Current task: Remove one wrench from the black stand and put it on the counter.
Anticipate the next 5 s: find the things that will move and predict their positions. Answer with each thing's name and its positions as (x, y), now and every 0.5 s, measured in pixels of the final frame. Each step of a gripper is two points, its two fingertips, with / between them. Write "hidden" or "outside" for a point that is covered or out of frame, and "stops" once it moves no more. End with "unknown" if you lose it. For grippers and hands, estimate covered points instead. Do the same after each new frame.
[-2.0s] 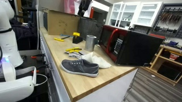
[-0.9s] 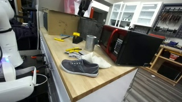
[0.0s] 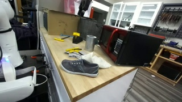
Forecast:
gripper: (82, 17)/(79, 15) (82, 17)/(79, 15) (82, 17)/(79, 15) (82, 17)/(79, 15) (82, 17)/(79, 15) (83, 20)/(80, 18) (85, 26)/(82, 23) (84, 27)/(82, 25) (87, 29)/(85, 27) (85, 33)/(83, 31) (80, 34)/(79, 32)

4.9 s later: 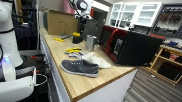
yellow T-handle hex wrench: (76, 35) (76, 35) (76, 35) (76, 35) (76, 35) (76, 34) (76, 29) (77, 25) (73, 26) (66, 32) (61, 37)
gripper: (81, 34)/(80, 32) (80, 33)/(79, 31) (79, 33)/(77, 31) (78, 34)/(77, 33) (78, 33)/(77, 33) (78, 33)/(77, 32) (77, 28)/(77, 27) (79, 22)/(78, 22) (75, 22)/(74, 22) (68, 29)/(67, 29) (63, 35)/(63, 36)

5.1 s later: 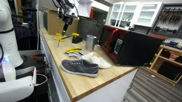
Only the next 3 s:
yellow T-handle hex wrench: (60, 37) (66, 33) (76, 33) (80, 37) (80, 44) (79, 47) (78, 48)
gripper: (63, 35)/(63, 36) (69, 30)/(69, 31) (78, 30)/(77, 31) (82, 34)/(81, 35) (81, 41)/(80, 42) (79, 39)/(77, 42) (76, 30)/(75, 32)

